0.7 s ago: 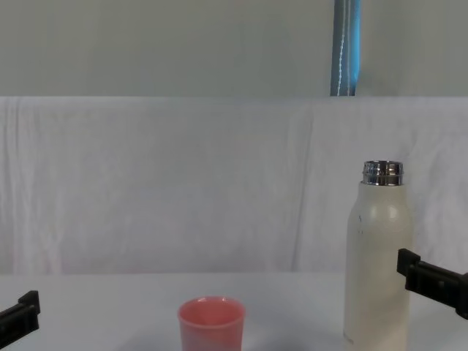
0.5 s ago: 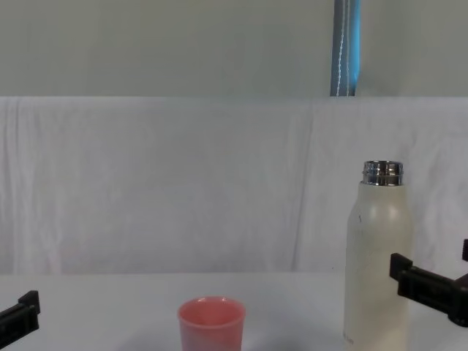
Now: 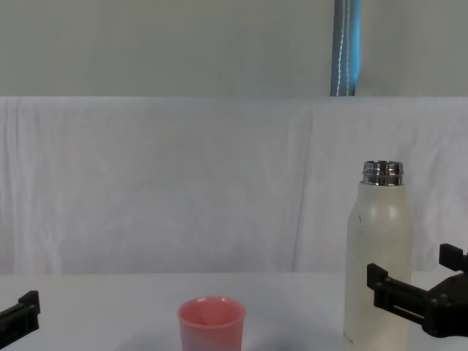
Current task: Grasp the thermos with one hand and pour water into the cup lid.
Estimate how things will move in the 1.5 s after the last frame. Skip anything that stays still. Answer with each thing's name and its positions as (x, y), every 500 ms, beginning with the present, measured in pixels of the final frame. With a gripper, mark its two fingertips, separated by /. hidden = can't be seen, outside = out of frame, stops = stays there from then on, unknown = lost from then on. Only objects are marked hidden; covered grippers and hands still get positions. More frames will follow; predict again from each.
robot's right gripper: (370, 263)/(439, 247) (364, 286)/(433, 274) (356, 287)/(426, 277) (352, 295)/(421, 288)

